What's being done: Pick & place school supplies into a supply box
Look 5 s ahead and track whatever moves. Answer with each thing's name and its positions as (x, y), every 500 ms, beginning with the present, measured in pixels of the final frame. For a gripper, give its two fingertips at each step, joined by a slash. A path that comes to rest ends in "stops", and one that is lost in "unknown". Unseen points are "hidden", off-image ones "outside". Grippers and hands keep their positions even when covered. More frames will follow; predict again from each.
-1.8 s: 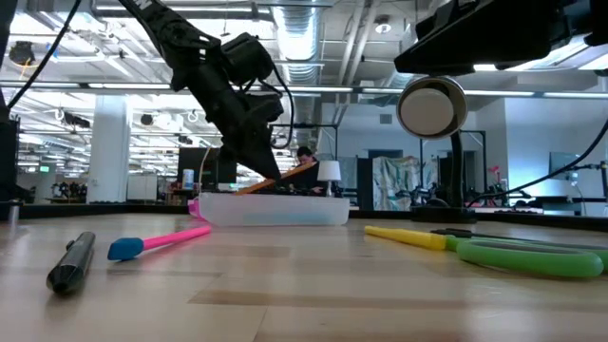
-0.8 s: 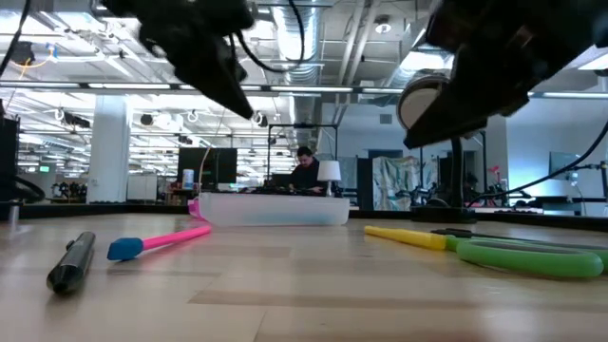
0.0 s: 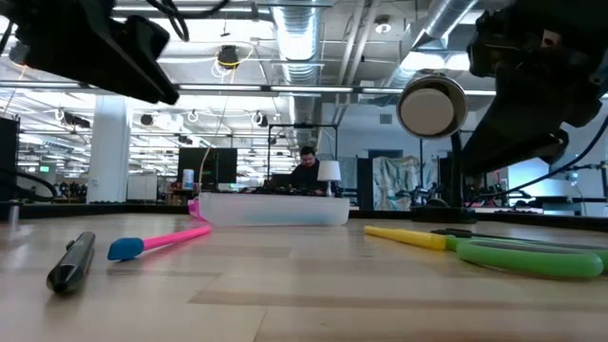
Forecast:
robot's left gripper: (176, 100)/(161, 99) (157, 77)/(140, 78) (157, 79)/(140, 79) (156, 80)/(139, 80) (156, 80)/(139, 79) (155, 80)/(139, 79) (156, 80)/(139, 79) (155, 81)/(138, 81) stops
robot's right gripper: (461, 164)/(463, 173) (473, 217)/(475, 221) (482, 223)/(485, 225) (487, 226)/(489, 228) (490, 228)/(493, 230) (496, 237)/(498, 238) (516, 248)/(518, 248) (520, 243)/(521, 242) (525, 228)/(527, 225) (515, 226)/(518, 223) (515, 228)/(516, 225)

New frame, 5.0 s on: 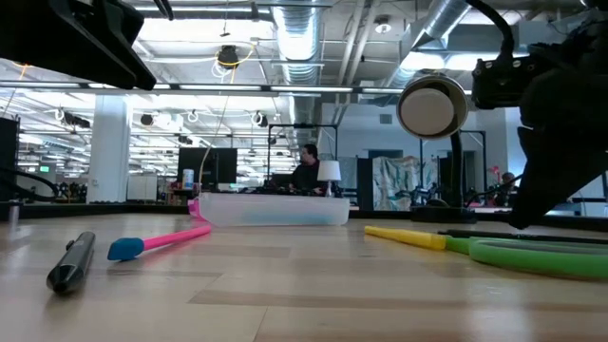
black pen: (528, 237) (518, 237) (516, 237) (516, 237) (516, 237) (437, 174) (327, 134) (293, 147) (291, 179) (292, 208) (294, 219)
robot's left gripper: (152, 85)/(135, 84) (151, 85)/(133, 84) (151, 85)/(133, 84) (150, 86)/(132, 85) (150, 86)/(132, 86) (146, 88)/(127, 87) (146, 88)/(127, 87) (145, 93)/(126, 93) (144, 96)/(125, 96) (144, 96)/(124, 96) (99, 111)/(60, 108)
robot's right gripper: (515, 228)/(516, 225) (526, 259)/(527, 253) (515, 254)/(514, 251) (516, 254)/(515, 253) (510, 246)/(509, 245) (447, 186)/(446, 185) (316, 131)/(316, 130) (289, 154)/(290, 153) (285, 171)/(286, 169) (282, 171)/(284, 166) (298, 136)/(297, 132)

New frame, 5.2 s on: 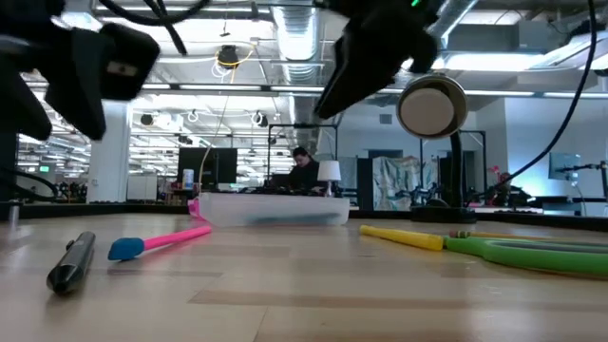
thick dark gray pen: (72, 262) (80, 261) (112, 257) (117, 253) (101, 254) (95, 256) (179, 182) (257, 156) (270, 170) (271, 174) hidden
pink pencil with blue eraser cap: (158, 242) (159, 242) (165, 241) (172, 239) stops
robot's left gripper: (100, 134)/(53, 134) (110, 244)/(61, 252) (97, 255)/(79, 257) (70, 267)/(36, 269) (43, 277)/(18, 280) (50, 262)/(37, 264) (145, 184)/(139, 186) (260, 149)/(259, 151) (259, 170)/(260, 171) (262, 167)/(264, 172) (268, 151)/(264, 157)
robot's right gripper: (320, 116)/(316, 114) (392, 98)/(382, 97) (504, 128)/(488, 125) (508, 141)/(495, 137) (491, 143)/(480, 139) (491, 143)/(481, 139) (491, 143)/(481, 139) (492, 143)/(481, 139) (492, 143)/(481, 139) (491, 142)/(480, 138) (532, 167)/(524, 164)

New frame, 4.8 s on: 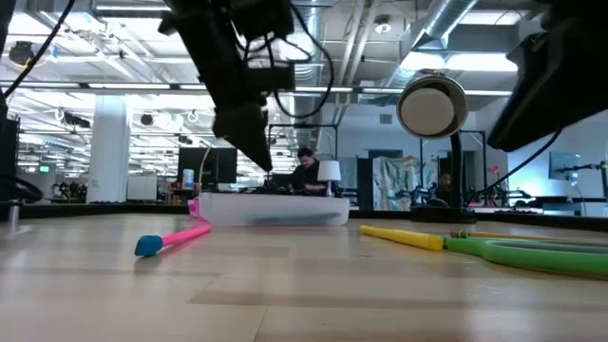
yellow pencil: (537, 238) (537, 238) (537, 238) (538, 239) (545, 239) (549, 239) (548, 239) (536, 230) (493, 198) (403, 162) (330, 147)
robot's left gripper: (267, 162)/(267, 169) (246, 136)/(233, 144) (162, 127)/(138, 143) (146, 112)/(125, 129) (146, 112)/(125, 130) (141, 118)/(118, 134) (140, 118)/(117, 135) (140, 119)/(117, 136) (140, 119)/(116, 136) (139, 119)/(116, 136) (125, 137)/(102, 154)
robot's right gripper: (502, 148)/(492, 146) (566, 192)/(559, 187) (552, 210)/(549, 204) (543, 242)/(545, 236) (565, 254)/(567, 248) (591, 258)/(592, 256) (584, 258)/(584, 258) (558, 244)/(558, 244) (500, 203)/(500, 203) (374, 155)/(374, 155) (312, 134)/(312, 134)

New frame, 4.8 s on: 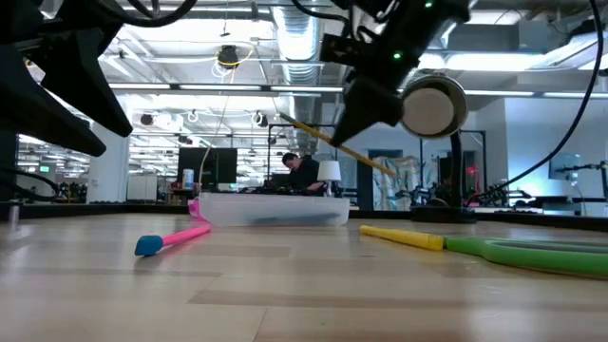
yellow pencil: (337, 144) (319, 152) (301, 159) (291, 163) hidden hidden hidden hidden hidden hidden hidden
robot's left gripper: (128, 133)/(105, 150) (118, 144)/(97, 160) (112, 149)/(90, 165) (112, 149)/(90, 165) (126, 143)/(103, 159) (169, 193)/(137, 206) (198, 214)/(166, 222) (204, 242)/(172, 252) (213, 237)/(183, 242) (191, 240)/(161, 242) (167, 243)/(141, 247)
robot's right gripper: (333, 144)/(333, 144) (295, 131)/(295, 131) (287, 155)/(287, 155) (287, 165)/(288, 163) (291, 151)/(291, 149) (349, 104)/(343, 106) (444, 102)/(430, 106) (535, 21)/(508, 34) (533, 1)/(507, 16) stops

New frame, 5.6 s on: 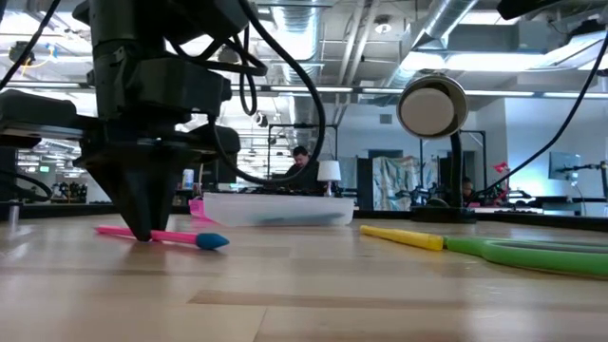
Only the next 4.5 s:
pink pencil with blue eraser cap: (163, 236) (160, 236) (158, 236) (203, 209) (256, 177) (282, 161) hidden hidden hidden hidden
robot's left gripper: (131, 247)/(120, 249) (128, 246)/(113, 248) (136, 245)/(123, 248) (166, 225)/(162, 226) (262, 157)/(262, 157) (276, 166)/(276, 166) (274, 171)/(274, 172) (273, 171)/(276, 172) (269, 165)/(264, 166) (225, 162)/(211, 170)
robot's right gripper: outside/(505, 14) (529, 0)/(503, 16) (528, 0)/(503, 16) (532, 58)/(507, 66) (536, 67)/(511, 74) (543, 66)/(516, 74) (542, 66)/(516, 74) (540, 66)/(514, 74) (472, 94)/(461, 100) (453, 105)/(445, 110)

